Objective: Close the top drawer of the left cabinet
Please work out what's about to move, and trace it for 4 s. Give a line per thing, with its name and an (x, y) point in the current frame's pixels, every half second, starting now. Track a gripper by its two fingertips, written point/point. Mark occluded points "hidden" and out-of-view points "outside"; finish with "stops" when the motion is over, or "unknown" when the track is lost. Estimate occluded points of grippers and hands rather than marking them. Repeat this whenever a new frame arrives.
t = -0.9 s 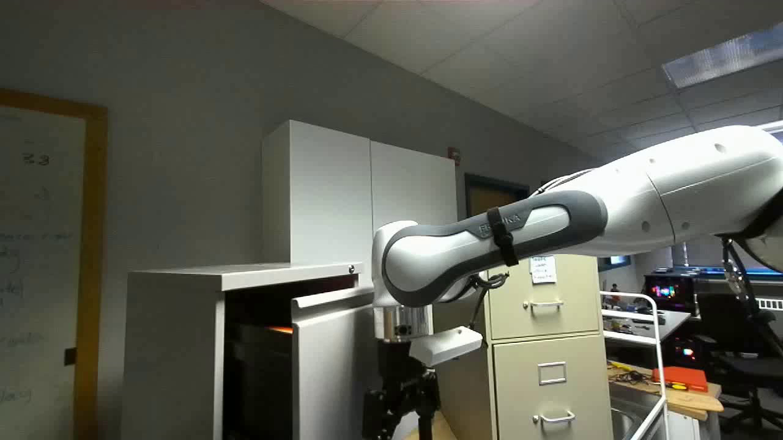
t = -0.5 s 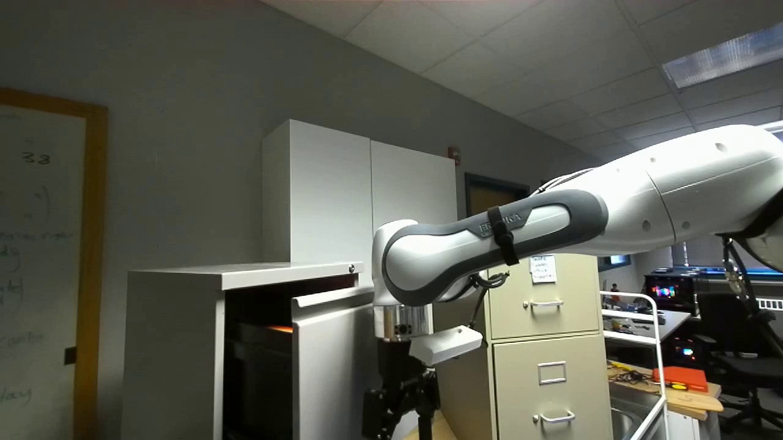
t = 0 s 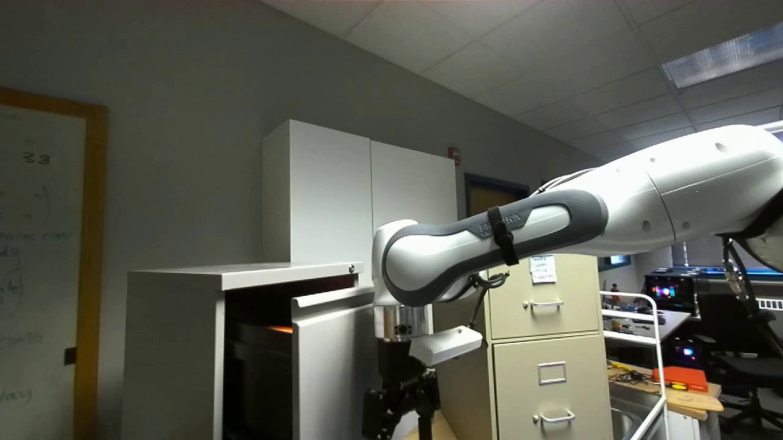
light gray cabinet drawer: (335, 367) (335, 367) (335, 367) (333, 367) (327, 365) (319, 364) (311, 362) (302, 360) (295, 358)
gripper: outside outside (412, 431)/outside (379, 385)/(373, 386) (361, 360)/(360, 360) (333, 334)/(332, 334) (296, 313)/(295, 313) (268, 304)/(268, 304) (257, 302)/(256, 302)

